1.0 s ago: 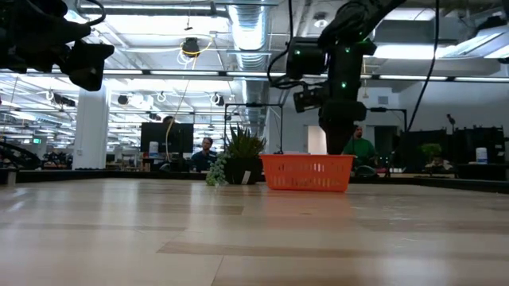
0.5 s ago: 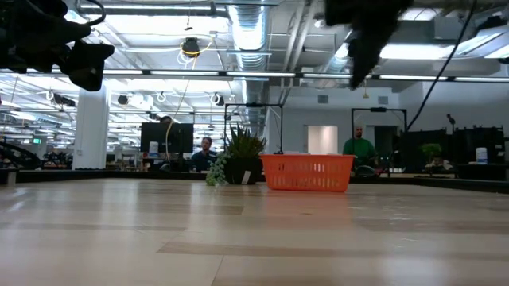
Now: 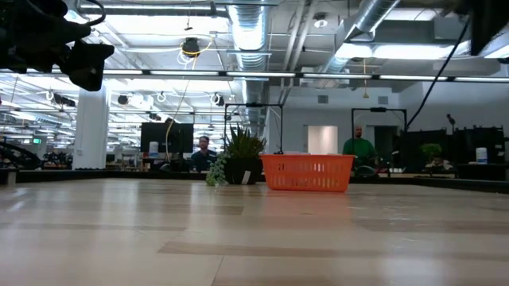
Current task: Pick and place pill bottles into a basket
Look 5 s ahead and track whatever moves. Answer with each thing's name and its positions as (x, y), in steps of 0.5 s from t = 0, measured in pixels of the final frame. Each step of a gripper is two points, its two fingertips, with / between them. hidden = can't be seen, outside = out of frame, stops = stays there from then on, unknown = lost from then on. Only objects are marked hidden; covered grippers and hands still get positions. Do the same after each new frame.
robot's right gripper: (493, 38)/(476, 55) outside outside outside outside outside (478, 137)/(476, 141) (321, 102)/(323, 106) (313, 131)/(313, 134) (316, 131)/(316, 133) (314, 127)/(313, 132)

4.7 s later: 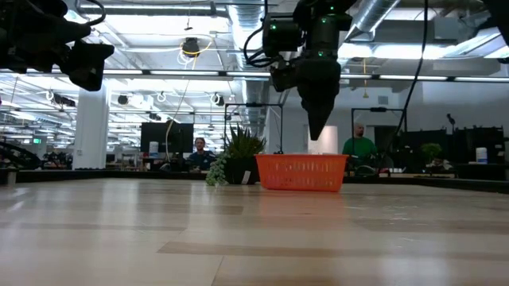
robot's right gripper: (316, 131)/(316, 134) (290, 79)/(288, 89) outside/(338, 7) outside outside outside/(439, 13) (437, 53)/(408, 65) stops

